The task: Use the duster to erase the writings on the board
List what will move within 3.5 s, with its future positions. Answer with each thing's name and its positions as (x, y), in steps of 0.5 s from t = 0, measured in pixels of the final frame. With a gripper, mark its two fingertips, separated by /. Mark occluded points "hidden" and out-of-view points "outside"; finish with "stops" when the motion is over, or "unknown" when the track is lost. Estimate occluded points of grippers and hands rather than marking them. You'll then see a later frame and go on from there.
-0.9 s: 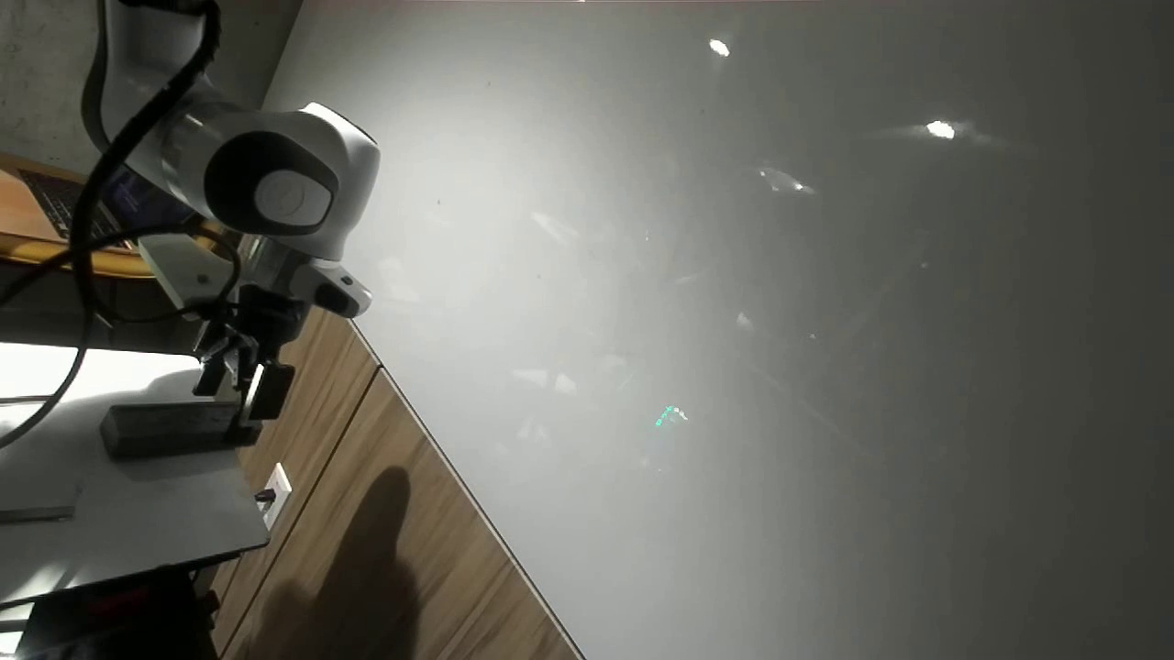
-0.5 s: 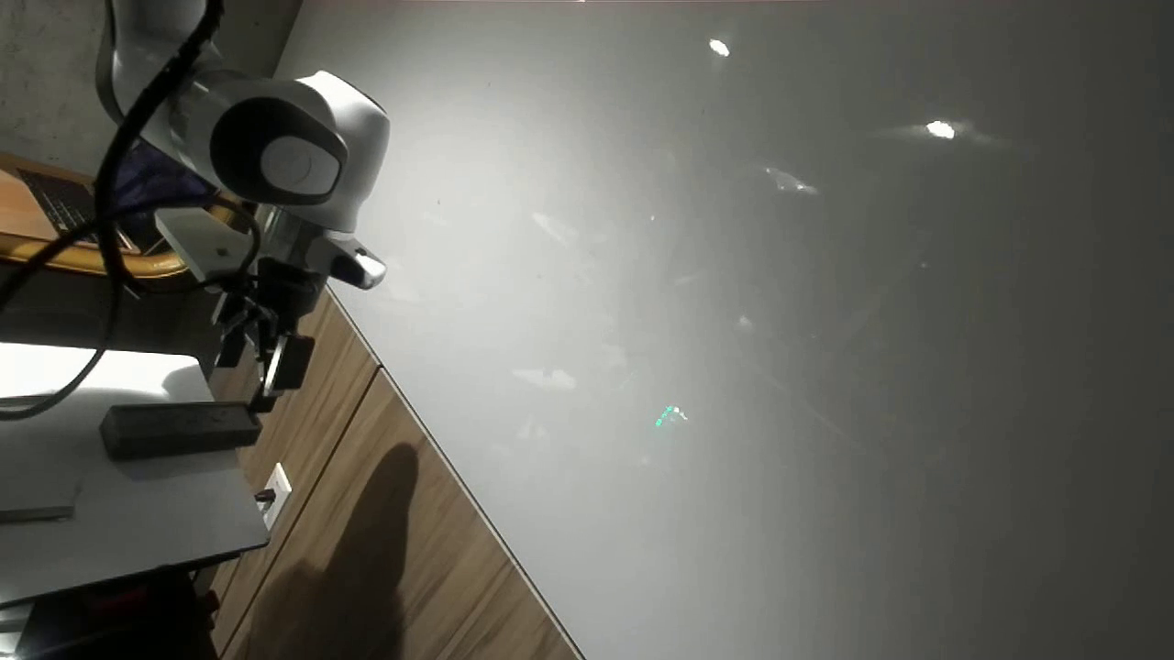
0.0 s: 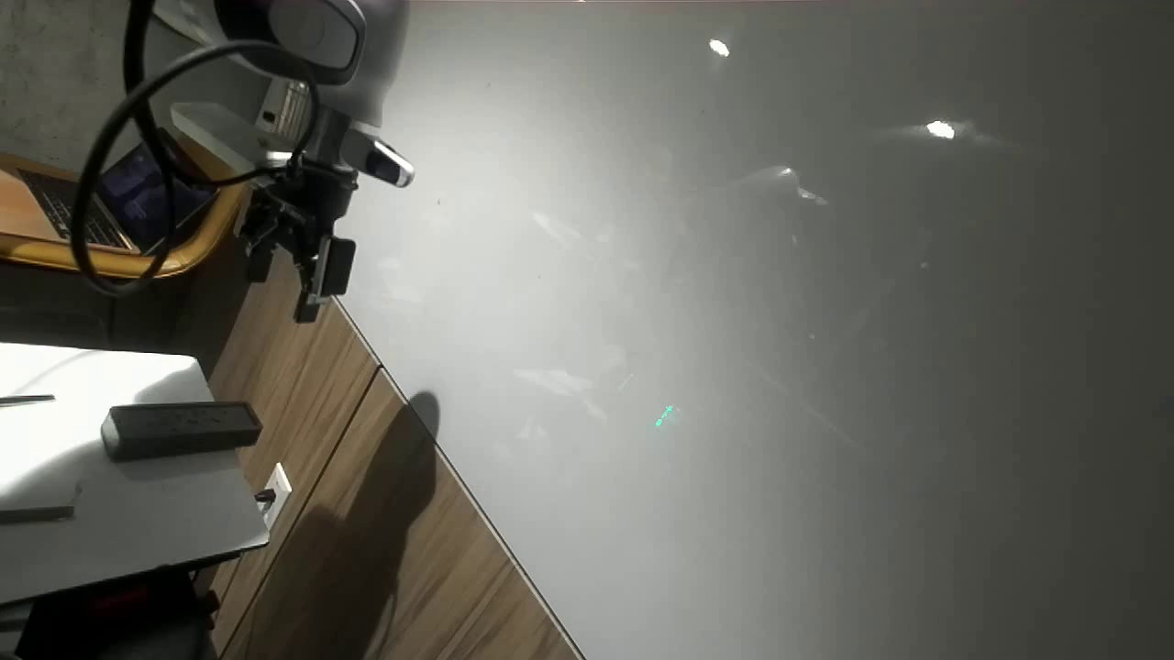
gripper: (303, 321)/(257, 285) (352, 237)/(291, 204) (340, 194)/(268, 158) stops

